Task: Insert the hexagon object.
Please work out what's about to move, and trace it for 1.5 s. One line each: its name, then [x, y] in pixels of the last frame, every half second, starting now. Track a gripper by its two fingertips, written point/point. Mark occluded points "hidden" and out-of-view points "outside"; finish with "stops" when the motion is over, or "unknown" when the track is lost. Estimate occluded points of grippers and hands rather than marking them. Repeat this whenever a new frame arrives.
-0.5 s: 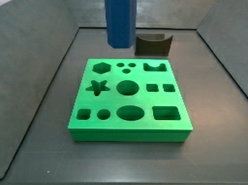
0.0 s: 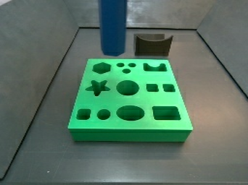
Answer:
blue hexagonal peg: [113, 19] [97, 31] [98, 39] [100, 48]
robot gripper: outside [83, 12]/[107, 17] [84, 23]/[107, 28] [88, 32]/[110, 38]

